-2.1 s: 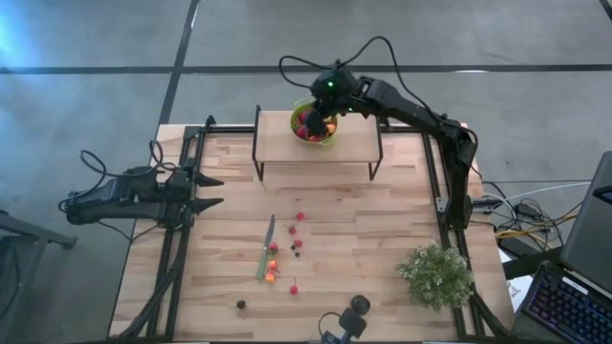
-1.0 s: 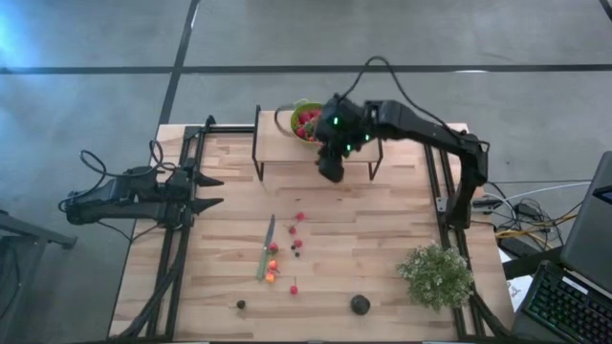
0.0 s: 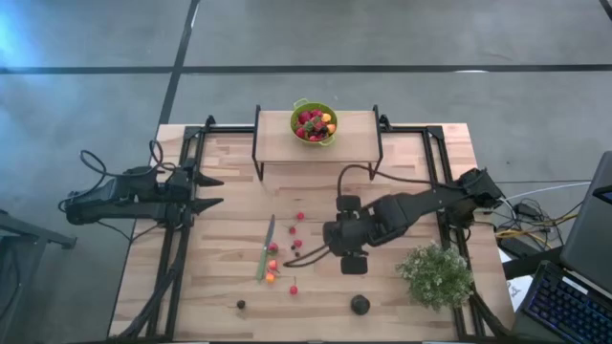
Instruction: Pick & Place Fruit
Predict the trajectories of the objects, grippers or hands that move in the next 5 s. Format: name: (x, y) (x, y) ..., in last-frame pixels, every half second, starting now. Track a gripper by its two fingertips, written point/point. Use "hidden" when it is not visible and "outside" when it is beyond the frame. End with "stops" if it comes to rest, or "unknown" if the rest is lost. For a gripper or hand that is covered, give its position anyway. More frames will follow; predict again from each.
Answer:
robot's left gripper: (226, 184)/(225, 200) (226, 185)/(225, 200) (225, 184)/(225, 200) (225, 183)/(225, 198) (224, 177)/(223, 192) (228, 181)/(226, 196) (249, 189)/(249, 204) (256, 197)/(256, 212) (260, 219)/(258, 236) (267, 233)/(266, 249) (271, 242)/(269, 258)
robot's right gripper: (336, 242)/(335, 230) (341, 235)/(340, 228) (368, 222)/(367, 218) (386, 213)/(385, 211) (399, 204)/(398, 201) (400, 206)/(399, 198) (400, 207)/(399, 196) (401, 209)/(398, 195) stops

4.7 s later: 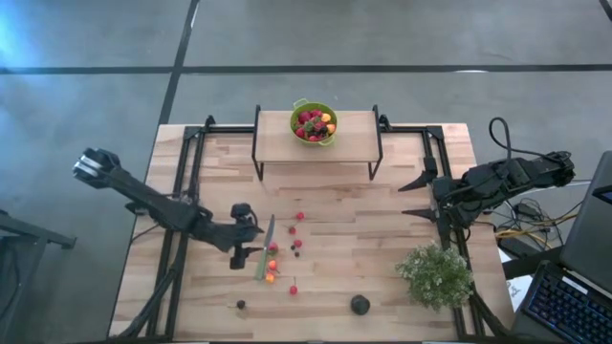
robot's left gripper: (268, 237)/(267, 252) (272, 244)/(270, 260) (274, 246)/(272, 261) (277, 248)/(275, 263) (280, 251)/(278, 265) (280, 256)/(280, 260) (280, 258)/(280, 261) (287, 256)/(285, 266) stops

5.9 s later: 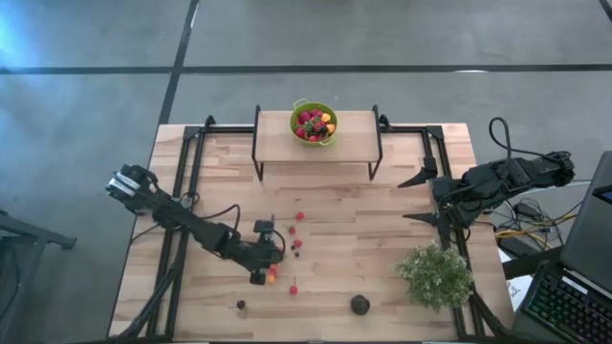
red strawberry: hidden hidden (294, 230) (306, 192) (305, 165) (305, 137) (305, 121) (306, 124) stops
robot's left gripper: (288, 259)/(287, 263) (288, 259)/(288, 259) (301, 232)/(301, 232) (311, 179)/(311, 179) (301, 120)/(301, 121) (303, 114)/(303, 114) (303, 115)/(303, 115) (300, 111)/(306, 118) (300, 123)/(306, 133) (303, 173)/(306, 182) (292, 188)/(294, 197)

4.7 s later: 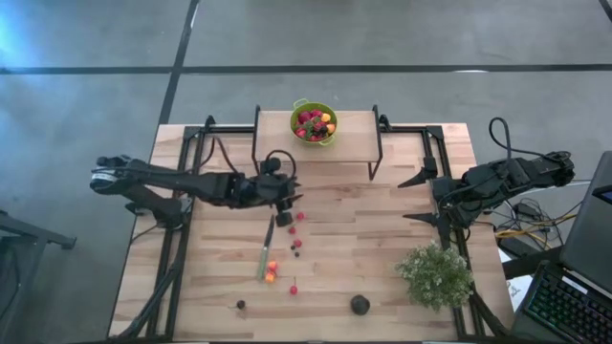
robot's left gripper: (303, 184)/(305, 193) (291, 188)/(293, 197) (284, 211)/(285, 219) (285, 221)/(286, 229) (286, 223)/(287, 231) (285, 224)/(285, 233) (286, 226)/(286, 234) (290, 225)/(290, 233) (290, 222)/(291, 229) (291, 227)/(291, 227) (298, 228)/(298, 228)

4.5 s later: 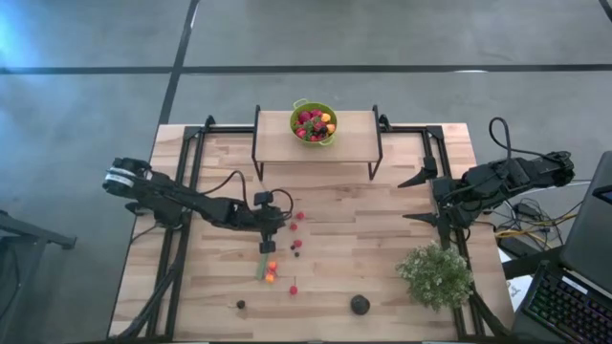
red cherry: (294, 226) (303, 227) (319, 218) (325, 192) (319, 156) (311, 137) (306, 130) (302, 126) stops
robot's left gripper: (291, 227)/(291, 227) (298, 228)/(298, 228) (311, 215)/(311, 215) (318, 193)/(318, 193) (308, 151)/(308, 151) (300, 134)/(300, 134) (297, 128)/(298, 128) (295, 124)/(303, 133) (308, 179)/(310, 189) (300, 203)/(302, 212) (303, 209)/(305, 218)

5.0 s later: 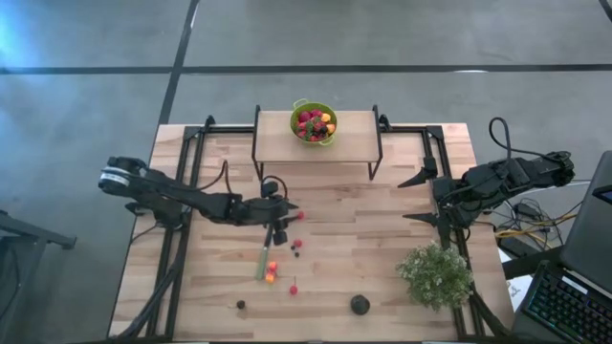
red cherry: (300, 216) (300, 216) (300, 216) (302, 216) (303, 217) (306, 217) (312, 216) (325, 204) (327, 178) (321, 146) (317, 120)
robot's left gripper: (303, 209)/(305, 218) (307, 211)/(309, 224) (307, 213)/(310, 226) (309, 213)/(312, 225) (310, 216)/(312, 224) (310, 218)/(311, 225) (319, 215)/(320, 222) (331, 201)/(332, 209) (338, 169)/(340, 177) (332, 137)/(336, 145) (324, 117)/(328, 124)

